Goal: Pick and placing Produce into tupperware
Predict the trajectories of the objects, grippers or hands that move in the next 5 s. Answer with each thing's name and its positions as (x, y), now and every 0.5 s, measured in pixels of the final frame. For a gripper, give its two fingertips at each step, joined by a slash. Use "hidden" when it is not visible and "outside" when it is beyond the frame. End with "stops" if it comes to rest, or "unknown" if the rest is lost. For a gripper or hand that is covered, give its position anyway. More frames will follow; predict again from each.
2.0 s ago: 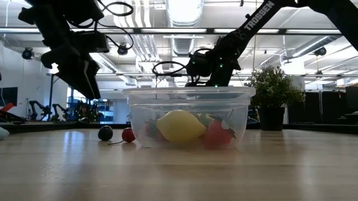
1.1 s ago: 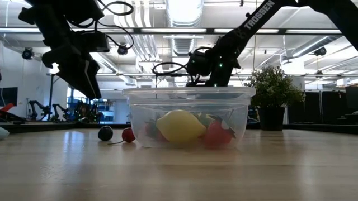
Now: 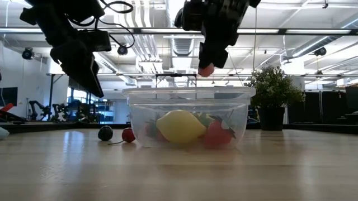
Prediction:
small pink fruit: (206, 69) (209, 114) stops
robot's left gripper: (102, 95)/(100, 94) (98, 98)/(93, 95) (98, 98)/(91, 97) (106, 99)/(104, 101) (126, 105)/(125, 107) (167, 108)/(168, 108) (184, 115)/(186, 116) (185, 120)/(188, 119) (185, 115)/(187, 116) (183, 123)/(185, 124) (186, 123)/(188, 124)
robot's right gripper: (202, 67)/(201, 73) (196, 78)/(204, 88) (178, 62)/(186, 66) (202, 89)/(206, 87) (205, 97)/(209, 96) (209, 69)/(215, 70) (214, 62)/(220, 63) stops

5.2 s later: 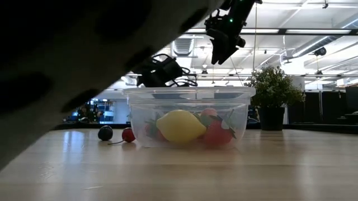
red strawberry: hidden hidden hidden hidden (154, 83) (167, 93) (175, 112) (177, 116) stops
robot's left gripper: (187, 125)/(189, 127) (187, 125)/(188, 126) (187, 108)/(188, 109) (181, 83)/(180, 82) (158, 84)/(154, 82) (170, 95)/(169, 92) (166, 89)/(174, 76) (154, 47)/(162, 27) (113, 79)/(123, 72) (111, 92)/(120, 86) (111, 96)/(120, 91)
robot's right gripper: (213, 64)/(219, 64) (213, 64)/(219, 64) (213, 64)/(219, 64) (213, 62)/(220, 63) (214, 58)/(223, 59) (215, 59)/(223, 60) (220, 63)/(226, 66) (215, 97)/(217, 96) (207, 102)/(208, 102) (200, 119)/(201, 119) (202, 125)/(203, 125)

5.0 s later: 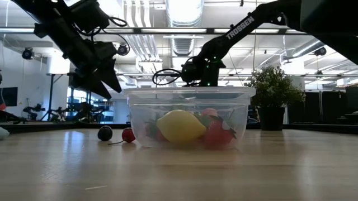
robot's left gripper: (111, 96)/(120, 91) (113, 95)/(122, 90) (113, 95)/(122, 90) (113, 95)/(123, 90) (119, 90)/(129, 84) (120, 90)/(130, 82) (121, 90)/(130, 78) (130, 85)/(133, 75) (171, 93)/(170, 88) (189, 114)/(190, 113) (187, 122)/(188, 123)
robot's right gripper: (202, 125)/(203, 125) (201, 128)/(201, 128) (198, 128)/(198, 127) (198, 128)/(199, 127) (196, 93)/(197, 94) (203, 58)/(202, 61) (204, 81)/(202, 85) (187, 57)/(190, 65) (206, 17)/(217, 25) (224, 26)/(236, 31) (227, 34)/(238, 37)

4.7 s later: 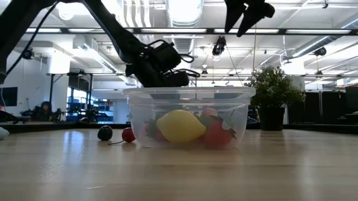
dark red cherry with stem: hidden hidden hidden hidden hidden (173, 70) (166, 104) (164, 113) stops
robot's left gripper: (186, 123)/(187, 124) (187, 123)/(188, 124) (188, 130)/(188, 131) (191, 127)/(192, 129) (189, 123)/(189, 123) (178, 76)/(176, 72) (172, 85)/(171, 77) (156, 80)/(155, 61) (132, 47)/(133, 31) (108, 60)/(110, 43) (99, 79)/(102, 67)
robot's right gripper: (227, 32)/(238, 36) (227, 34)/(238, 37) (227, 34)/(238, 37) (228, 34)/(238, 38) (228, 35)/(238, 38) (232, 43)/(241, 45) (237, 56)/(244, 58) (228, 52)/(234, 57) (214, 64)/(220, 71) (195, 97)/(200, 102) (192, 116)/(193, 119)

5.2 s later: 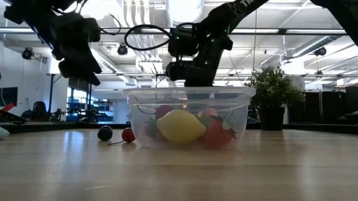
robot's left gripper: (99, 82)/(101, 72) (101, 86)/(103, 78) stops
robot's right gripper: (187, 117)/(188, 119) (179, 119)/(179, 120) (178, 127)/(180, 127) (179, 128)/(182, 129) (179, 127)/(181, 128) (170, 117)/(172, 118) (172, 118)/(176, 120) (171, 126)/(175, 126) (167, 124)/(171, 125) (168, 128)/(171, 128) (169, 128)/(171, 127)

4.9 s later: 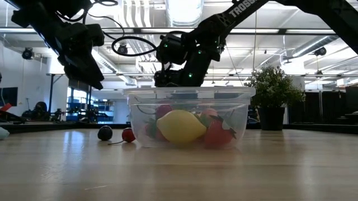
red strawberry: hidden (175, 100) (191, 78) (217, 105) (223, 114) (224, 115) stops
robot's left gripper: (102, 87)/(103, 79) (102, 87)/(103, 79) (104, 85)/(105, 77) (114, 88)/(115, 78) (114, 111)/(110, 107) (119, 105)/(113, 102) (127, 104)/(120, 102) (140, 119)/(135, 118) (143, 122)/(138, 123) (148, 122)/(144, 122) (148, 122)/(144, 122)
robot's right gripper: (169, 128)/(171, 128) (167, 109)/(170, 110) (192, 72)/(193, 77) (215, 68)/(214, 75) (193, 53)/(205, 66) (174, 3)/(188, 28) outside/(199, 2) outside/(226, 6) (243, 0)/(239, 26) (258, 6)/(251, 30) (270, 27)/(263, 50)

